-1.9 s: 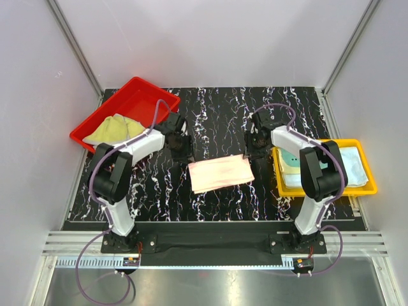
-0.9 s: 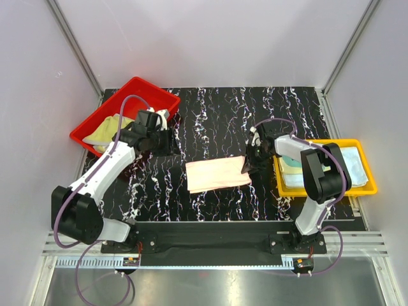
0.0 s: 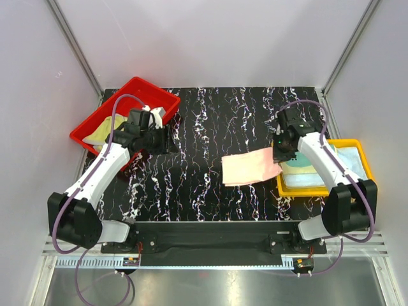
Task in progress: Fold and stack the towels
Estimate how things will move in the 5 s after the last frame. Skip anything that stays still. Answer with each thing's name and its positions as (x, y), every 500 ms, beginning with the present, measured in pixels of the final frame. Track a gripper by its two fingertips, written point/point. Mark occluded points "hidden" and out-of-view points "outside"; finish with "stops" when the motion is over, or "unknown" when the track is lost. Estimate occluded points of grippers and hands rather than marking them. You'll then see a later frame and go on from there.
pink towel: (251, 167) (294, 160) (309, 160) stops
yellow and grey towel: (116, 134) (116, 134) (116, 134) (116, 134) (116, 134) (119, 132) (136, 110) (201, 170) (207, 182) stops
robot's left gripper: (170, 152)/(177, 151) (173, 154)/(180, 153) (177, 156)/(184, 155) (176, 146)/(183, 145) (124, 118)/(133, 114) (116, 137)/(116, 137) (137, 92)/(137, 92) (189, 173)/(190, 173) (180, 160)/(189, 159) (179, 160)/(187, 158) (182, 157)/(189, 156)
robot's right gripper: (276, 161)/(276, 161) (322, 158)/(322, 158) (338, 157)/(338, 157) (327, 148)/(349, 154) (271, 120)/(290, 124) (264, 120)/(281, 125) (255, 108)/(268, 113) (263, 124)/(279, 128) (237, 163)/(248, 164) (232, 175)/(241, 175) (233, 173)/(242, 172)

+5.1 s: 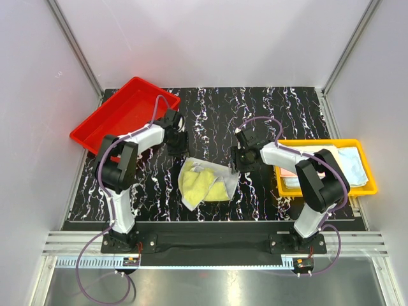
yellow and grey towel: (207, 182) (205, 182) (207, 180) (210, 118) (228, 147) (230, 164) (223, 153) (220, 153) (220, 159) (220, 164) (220, 166)
robot's left gripper: (182, 157)/(189, 156) (186, 158)/(188, 158) (186, 153)/(186, 153) (178, 100)/(178, 100) (189, 130)/(189, 130) (186, 106)/(186, 106) (194, 98)/(194, 98) (192, 112)/(192, 112) (192, 124)/(192, 124) (191, 145)/(191, 145) (189, 156)/(189, 156)
robot's right gripper: (233, 173)/(242, 172) (236, 173)/(236, 173) (238, 163)/(238, 163) (249, 105)/(249, 105) (271, 130)/(271, 130) (282, 111)/(282, 111) (256, 105)/(256, 105) (248, 108)/(248, 108) (253, 123)/(253, 123) (252, 153)/(252, 153) (251, 162)/(251, 162)

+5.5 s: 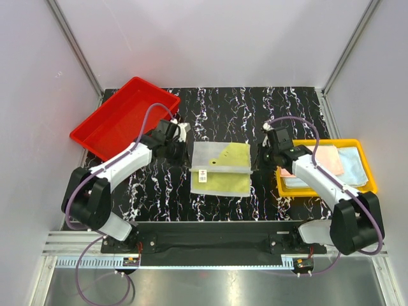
robot's left gripper: (190, 166)/(190, 166) (191, 177)/(191, 177) (189, 171)/(189, 171) (184, 187)/(189, 188) (185, 185)/(191, 185) (187, 189)/(190, 189) (187, 187)/(191, 187) (189, 190)/(191, 190) stops
robot's right gripper: (253, 169)/(253, 169) (254, 185)/(254, 185) (251, 180)/(251, 180) (251, 194)/(257, 195) (248, 191)/(253, 193) (247, 197)/(247, 197) (248, 196)/(248, 196) (246, 196)/(248, 197) (247, 197)/(247, 197) (248, 195)/(248, 195) (249, 194)/(249, 194)

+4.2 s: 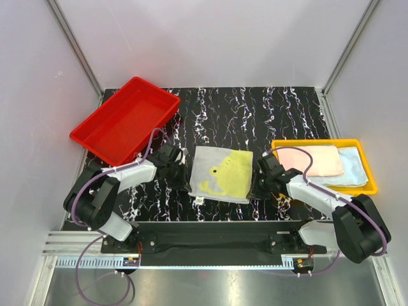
robot's left gripper: (191, 190)/(191, 190) (191, 191)/(194, 191) (192, 190)/(192, 190) (193, 193)/(193, 193) (193, 193)/(194, 193) (198, 166)/(203, 166) (201, 159)/(205, 158) (195, 165)/(198, 165) (193, 164)/(197, 163) (191, 150)/(195, 150) (185, 154)/(189, 154)
robot's right gripper: (248, 197)/(248, 197) (249, 195)/(249, 195) (250, 193)/(250, 193) (254, 199)/(254, 199) (254, 200)/(254, 200) (251, 193)/(253, 194) (249, 196)/(250, 196) (236, 159)/(237, 159) (239, 158)/(239, 158) (240, 147)/(240, 147) (243, 150)/(243, 150)

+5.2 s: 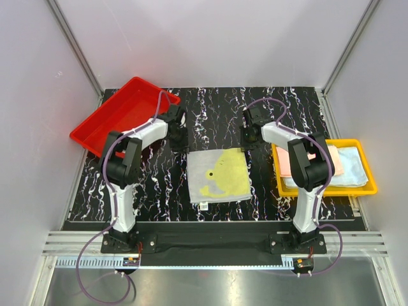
yellow and grey towel: (218, 176) (218, 176) (218, 176) (218, 176) (219, 175) (219, 175) (219, 175) (221, 173) (221, 169) (222, 165) (221, 162)
robot's left gripper: (184, 152)/(188, 152) (187, 146)/(191, 147) (184, 152)/(188, 153) (186, 155)/(186, 155) (185, 149)/(187, 150) (187, 150)/(192, 151) (189, 151)/(192, 152) (190, 151)/(190, 151) (190, 147)/(190, 147) (189, 143)/(189, 143) (190, 134)/(190, 134)
robot's right gripper: (243, 150)/(243, 150) (238, 137)/(242, 137) (241, 149)/(243, 148) (242, 149)/(242, 149) (244, 148)/(244, 148) (244, 148)/(244, 148) (244, 148)/(244, 148) (244, 146)/(244, 146) (246, 143)/(246, 143) (246, 139)/(246, 139) (250, 131)/(250, 131)

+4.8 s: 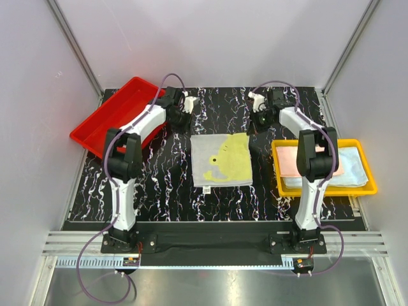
yellow and grey towel: (221, 160) (221, 164) (221, 168) (221, 171) (221, 172) (221, 172) (220, 173) (220, 173) (219, 173) (228, 170) (254, 163)
robot's left gripper: (189, 136)/(189, 136) (188, 143)/(188, 143) (189, 160)/(189, 160) (190, 172)/(190, 172) (187, 177)/(189, 178) (199, 174)/(202, 175) (197, 178)/(201, 179) (183, 160)/(187, 159) (175, 155)/(179, 154) stops
robot's right gripper: (248, 134)/(248, 134) (250, 139)/(250, 139) (252, 152)/(252, 152) (253, 165)/(253, 165) (252, 177)/(255, 177) (242, 173)/(242, 173) (245, 177)/(247, 177) (243, 173)/(255, 175) (243, 175)/(247, 175) (248, 176)/(248, 176) (282, 159)/(282, 159)

